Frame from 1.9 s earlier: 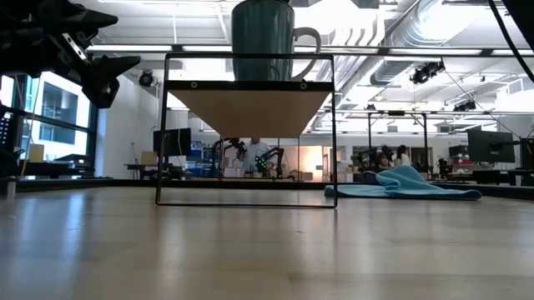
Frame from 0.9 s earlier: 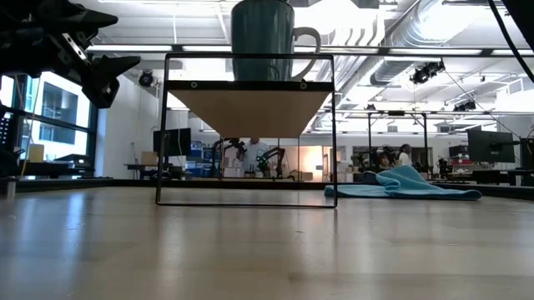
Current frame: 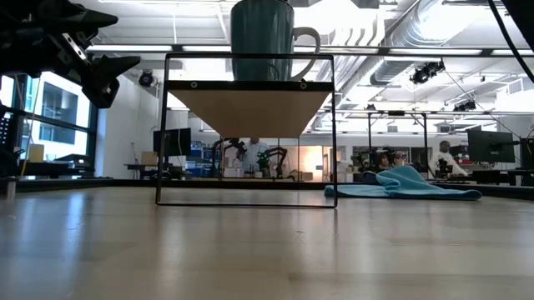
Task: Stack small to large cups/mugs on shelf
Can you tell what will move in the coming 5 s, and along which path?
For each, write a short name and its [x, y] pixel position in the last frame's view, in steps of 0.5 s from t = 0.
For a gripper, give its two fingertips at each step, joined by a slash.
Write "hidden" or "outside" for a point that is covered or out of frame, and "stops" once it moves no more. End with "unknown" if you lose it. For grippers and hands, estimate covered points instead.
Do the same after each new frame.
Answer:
robot's left gripper: [139, 39]/outside [139, 39]/outside [139, 38]/outside [138, 39]/outside [138, 39]/outside [144, 46]/[130, 7] stops

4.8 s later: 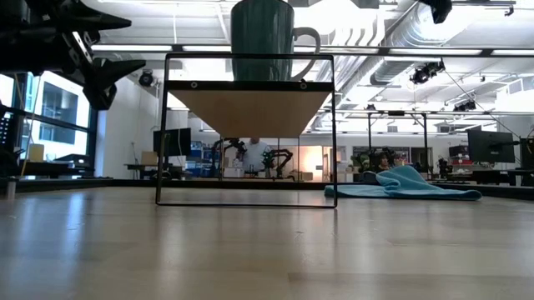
robot's left gripper: [145, 43]/[132, 5] [144, 48]/[131, 11] [137, 6]/outside outside outside outside outside stops
robot's right gripper: outside [396, 0]/[394, 11] [400, 11]/[399, 20] [406, 20]/[401, 31] [412, 25]/[406, 35] [420, 29]/[413, 39] [406, 69]/[404, 77] [414, 46]/[409, 56] [413, 51]/[409, 60] [409, 76]/[407, 83] [423, 75]/[415, 84]

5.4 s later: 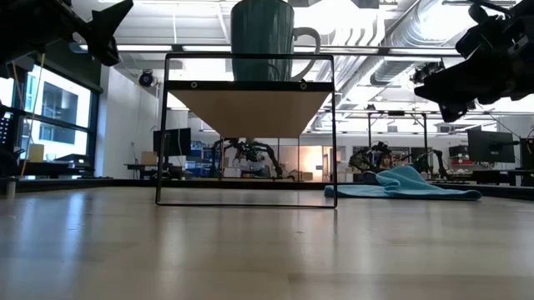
robot's left gripper: outside outside outside outside outside [138, 10]/outside [144, 45]/[126, 25] [144, 60]/[127, 46] [142, 70]/[124, 56] stops
robot's right gripper: [423, 83]/[415, 92] [423, 66]/[416, 75] [424, 68]/[416, 77] [429, 69]/[420, 78] stops

